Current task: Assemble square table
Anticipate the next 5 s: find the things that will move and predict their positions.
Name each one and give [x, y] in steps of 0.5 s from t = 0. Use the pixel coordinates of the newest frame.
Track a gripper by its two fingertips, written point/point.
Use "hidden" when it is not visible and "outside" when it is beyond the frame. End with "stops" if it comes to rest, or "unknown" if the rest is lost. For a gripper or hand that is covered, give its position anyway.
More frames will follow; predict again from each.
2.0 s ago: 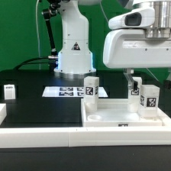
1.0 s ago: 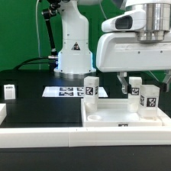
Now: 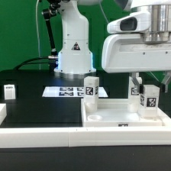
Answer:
gripper: [141, 93]/[160, 92] [144, 93]/[157, 92] [143, 93]/[157, 93] [144, 92]/[156, 94] [148, 92]/[155, 94] [148, 92]/[155, 95] [142, 91]/[164, 95] [138, 91]/[168, 94] [137, 93]/[169, 94] [135, 94]/[165, 93] [143, 94]/[157, 94]

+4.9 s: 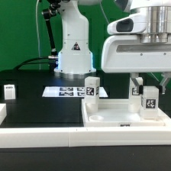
gripper: [142, 94]/[157, 94] [142, 93]/[157, 94] [143, 93]/[155, 95] [144, 93]/[151, 95] [146, 93]/[151, 95] [140, 92]/[161, 96] [136, 93]/[165, 96] [137, 94]/[169, 95] [136, 95]/[166, 94] [144, 94]/[158, 94] [144, 94]/[157, 95]

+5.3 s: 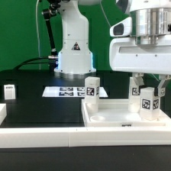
gripper: [145, 94]/[157, 95] [148, 94]/[155, 96] [151, 93]/[154, 96] [148, 92]/[159, 97] [143, 92]/[166, 97] [140, 93]/[169, 96] [136, 94]/[168, 95] [136, 95]/[160, 95] [141, 94]/[155, 95] [142, 94]/[154, 95] [144, 94]/[151, 96]

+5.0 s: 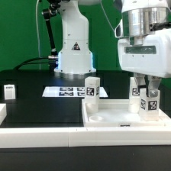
white table leg: [149, 105] [150, 106] [150, 106] [150, 106] [150, 106] [150, 106] [148, 106] [144, 106] [135, 106] [132, 106] [132, 106]
white square tabletop: [120, 115] [120, 115] [119, 115] [119, 115] [119, 115] [119, 115] [118, 115] [116, 115] [110, 114] [108, 114] [108, 114]
gripper: [144, 94]/[151, 96] [145, 94]/[149, 96] [143, 92]/[156, 97] [138, 92]/[162, 96] [136, 94]/[167, 96] [135, 96]/[167, 96] [139, 96]/[158, 96] [138, 96]/[153, 97] [127, 95]/[140, 97] [126, 88]/[153, 92] [111, 76]/[142, 79]

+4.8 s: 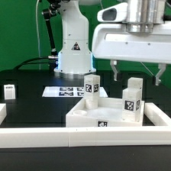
gripper: [120, 80]/[150, 83] [112, 77]/[142, 80] [92, 75]/[122, 75] [83, 75]/[113, 75] [57, 75]/[82, 73] [52, 75]/[77, 73] [17, 76]/[42, 74] [14, 77]/[40, 76] [4, 81]/[29, 80] [3, 83]/[27, 81] outside/[19, 84]

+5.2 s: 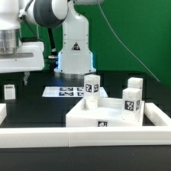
white table leg: [10, 92] [10, 92] [10, 92] [10, 92] [10, 92] [10, 92] hidden hidden hidden [25, 80] [25, 82]
gripper: outside/[20, 85] outside/[21, 90] outside/[19, 91] outside/[20, 94] outside/[21, 95] [3, 96]/[25, 94] [1, 92]/[23, 90] [1, 94]/[18, 92] [4, 94]/[14, 92] [15, 85]/[26, 84] [19, 82]/[30, 81]

